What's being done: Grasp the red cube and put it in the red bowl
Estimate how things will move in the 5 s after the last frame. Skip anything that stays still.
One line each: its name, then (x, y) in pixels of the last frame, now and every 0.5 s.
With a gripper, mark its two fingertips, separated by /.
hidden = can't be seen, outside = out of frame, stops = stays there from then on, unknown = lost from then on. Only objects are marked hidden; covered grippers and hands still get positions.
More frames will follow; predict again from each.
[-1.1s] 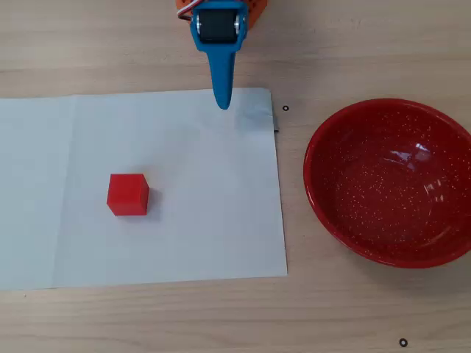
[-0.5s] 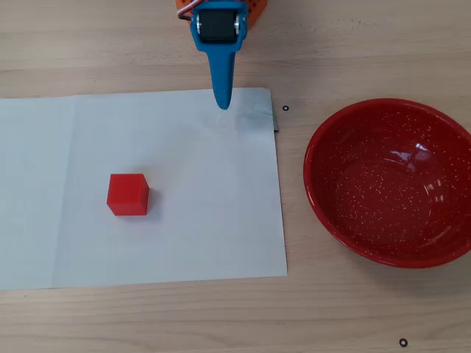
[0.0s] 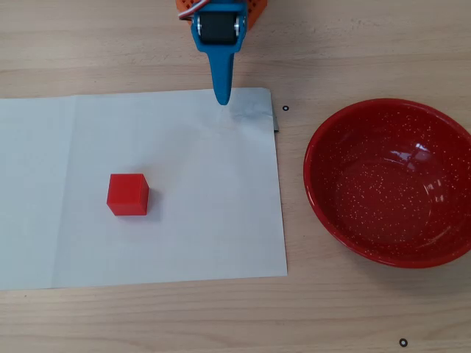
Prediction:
red cube: (128, 194) (128, 194) (128, 194) (128, 194) (128, 194) (128, 194) (128, 194) (128, 194) (128, 194) (127, 192) (122, 176)
blue gripper: (223, 103)/(223, 98) (219, 73)/(219, 70) (174, 80)/(176, 76) (130, 112)/(134, 101) (111, 185)/(120, 143) (115, 225)/(121, 159) (119, 248)/(123, 170) (123, 245)/(125, 173) (127, 243)/(128, 176) (130, 216)/(127, 176) (123, 203)/(122, 161)

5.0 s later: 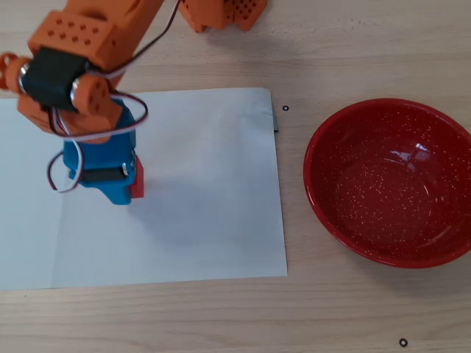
red cube: (122, 176) (136, 174) (247, 140) (354, 123) (380, 163) (365, 202) (375, 199) stops
blue gripper: (123, 203)/(122, 161) (139, 199)/(137, 156) (256, 166)/(243, 126) (371, 149)/(343, 114) (419, 159)/(379, 126) (404, 142)/(371, 120) (351, 100)/(347, 96) (305, 103)/(302, 98) (258, 105)/(257, 101) (221, 108)/(221, 103) (223, 114)/(223, 107)

